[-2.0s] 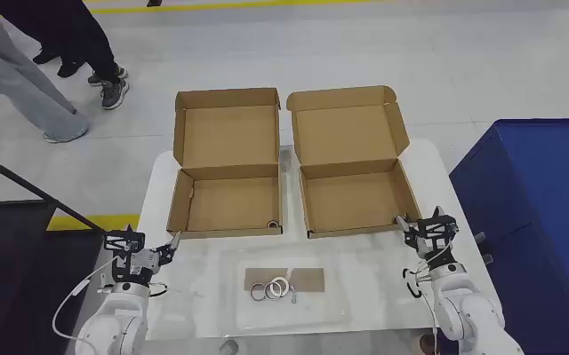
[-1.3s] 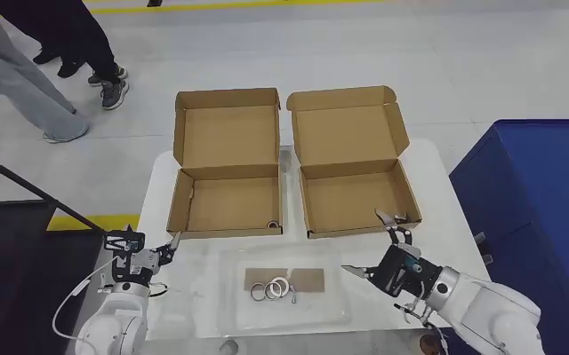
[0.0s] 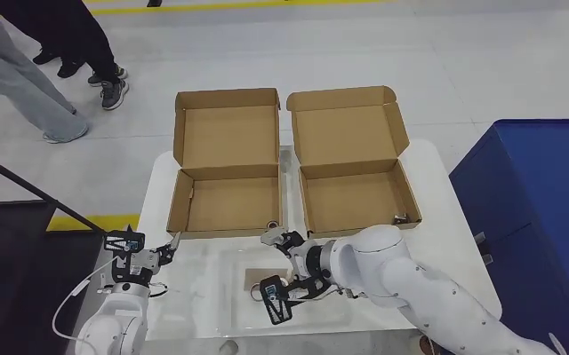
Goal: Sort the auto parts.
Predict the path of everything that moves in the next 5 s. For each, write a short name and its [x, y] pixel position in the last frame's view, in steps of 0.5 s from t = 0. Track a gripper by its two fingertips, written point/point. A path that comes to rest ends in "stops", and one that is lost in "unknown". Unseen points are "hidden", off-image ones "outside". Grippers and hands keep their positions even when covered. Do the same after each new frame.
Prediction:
metal bearing ring: hidden [273, 290] [273, 290] [273, 290] [272, 292] [271, 293] [270, 292] [269, 292] [258, 297] [246, 302] [264, 309]
small silver bolt: hidden hidden [294, 298] [294, 298] [294, 298] [294, 298] [294, 298] [294, 298] [298, 299] [306, 301] [309, 307]
right gripper: [272, 294]/[260, 239] [269, 311]/[243, 269] [283, 296]/[251, 257] [275, 293]/[251, 271] [271, 292]/[257, 279] [269, 292]/[262, 284] [268, 291]/[262, 284] [268, 289]/[263, 284] [257, 292]/[252, 287] [243, 295]/[236, 289] [254, 300]/[246, 294]

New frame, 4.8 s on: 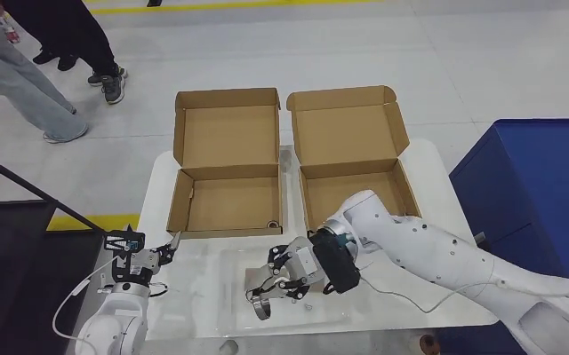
metal bearing ring: [260, 304] [270, 315] [259, 228] [237, 241] [223, 252] [273, 239] [258, 255] [243, 271] [230, 248] [221, 201] [226, 164]
small silver bolt: [309, 307] hidden [289, 308] [301, 308] [305, 313] [289, 308] [297, 309] [304, 311] [300, 311] [292, 312] [303, 315]
right gripper: [252, 298]/[246, 293] [255, 303]/[246, 296] [251, 230]/[240, 221] [233, 236]/[226, 226] [221, 243]/[217, 232] [260, 235]/[250, 228] [248, 248]/[238, 241] [235, 262]/[226, 255] [225, 239]/[219, 230] [222, 193]/[218, 183] [229, 163]/[226, 157]

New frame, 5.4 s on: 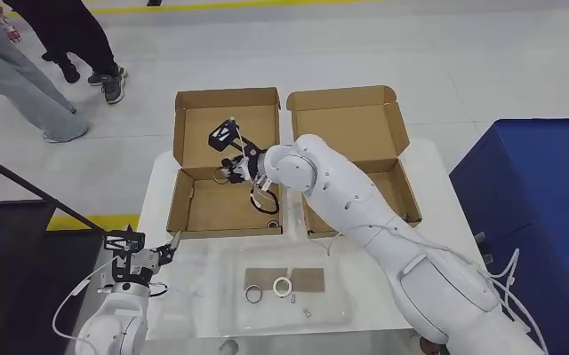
metal bearing ring: [221, 176] [230, 193] [229, 200] [229, 203] [236, 206] [245, 207] [245, 206] hidden [245, 206] stops
small silver bolt: [307, 312] [294, 313] [298, 314] [304, 314] [301, 314] [296, 316] [299, 316] [305, 314] [299, 315] stops
right gripper: [224, 174]/[221, 169] [233, 192]/[231, 187] [233, 199]/[231, 194] [233, 202]/[232, 197] [241, 205]/[239, 199] [243, 207]/[238, 199] [232, 209]/[219, 193] [222, 218]/[204, 207] [224, 244]/[206, 232] [234, 262]/[219, 250] [248, 281]/[235, 270]

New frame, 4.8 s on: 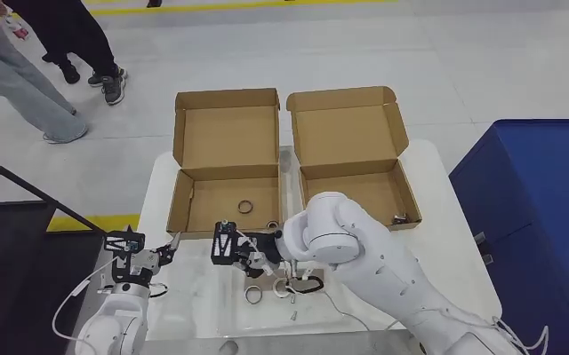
metal bearing ring: [253, 294] [253, 294] [253, 294] [253, 294] [253, 294] [252, 297] [249, 293] [246, 295] [241, 307] [239, 312] [263, 309]
right gripper: [244, 271]/[230, 259] [255, 296]/[243, 286] [268, 290]/[258, 280] [259, 293]/[250, 283] [254, 294]/[248, 285] [252, 293]/[249, 287] [249, 290]/[247, 285] [247, 291]/[245, 285] [242, 302]/[238, 296] [239, 305]/[233, 299] [260, 301]/[251, 294]

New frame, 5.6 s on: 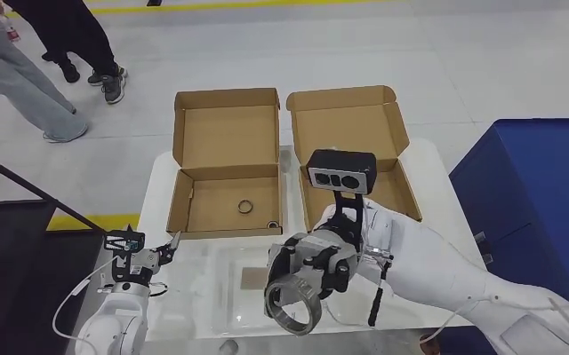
metal bearing ring: [293, 305] [287, 290] [270, 226] [243, 226] [212, 248] [215, 247] [234, 239] [273, 243] [312, 246] [303, 201] [265, 159]
right gripper: [284, 296]/[273, 288] [280, 283]/[269, 276] [266, 227]/[256, 222] [241, 223]/[235, 215] [212, 241]/[213, 232] [216, 239]/[218, 231] [236, 233]/[236, 226] [271, 238]/[266, 230] [306, 242]/[296, 235] [298, 198]/[292, 189] [264, 160]/[265, 153]

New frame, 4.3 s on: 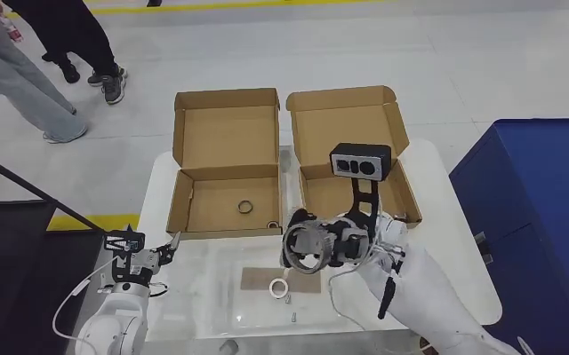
metal bearing ring: [308, 247] [287, 156] [243, 163] [240, 167] [238, 180] [236, 185] [240, 197] [245, 206] [245, 206] hidden hidden
right gripper: [301, 241]/[290, 234] [284, 156]/[285, 148] [244, 164]/[245, 159] [243, 167]/[243, 162] [242, 179]/[242, 173] [241, 184]/[240, 179] [245, 196]/[243, 191] [249, 205]/[247, 200] [249, 206]/[244, 198] [237, 212]/[228, 204] [223, 221]/[208, 212]

